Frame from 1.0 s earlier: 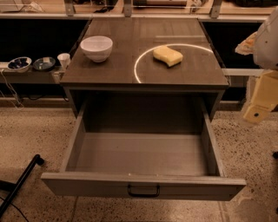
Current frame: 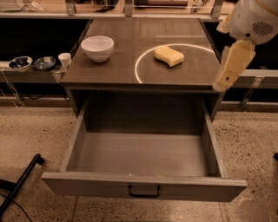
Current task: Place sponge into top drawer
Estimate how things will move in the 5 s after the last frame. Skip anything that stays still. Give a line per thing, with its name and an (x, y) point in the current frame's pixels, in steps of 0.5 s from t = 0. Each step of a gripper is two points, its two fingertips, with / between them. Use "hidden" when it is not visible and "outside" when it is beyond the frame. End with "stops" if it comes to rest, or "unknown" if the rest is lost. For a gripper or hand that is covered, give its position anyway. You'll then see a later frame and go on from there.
yellow sponge: (168, 55) (168, 55) (168, 55) (168, 55) (168, 55) (168, 55) (168, 55) (168, 55) (168, 55) (167, 57) (165, 66)
robot gripper with yellow fingers: (218, 89)/(218, 29) (190, 72)/(201, 24) (163, 55)/(184, 20) (161, 56)/(183, 24) (157, 65)/(179, 36) (154, 69)/(176, 42) (155, 68)/(175, 45) (159, 64)/(174, 47) (163, 61)/(172, 49) (164, 66)/(174, 54) (163, 77)/(173, 64)

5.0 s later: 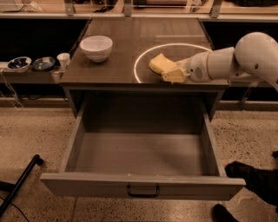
yellow sponge: (165, 66) (166, 71) (165, 72) (168, 90) (172, 108) (166, 124) (156, 150) (153, 154) stops
robot gripper with yellow fingers: (163, 77)/(173, 64) (165, 83)/(175, 68) (163, 83)/(174, 69) (168, 101)/(174, 83) (172, 120)/(174, 98) (167, 133)/(168, 112) (157, 158)/(157, 139) (154, 163)/(154, 143) (155, 164)/(155, 144) (157, 168)/(155, 138) (162, 171)/(158, 129)

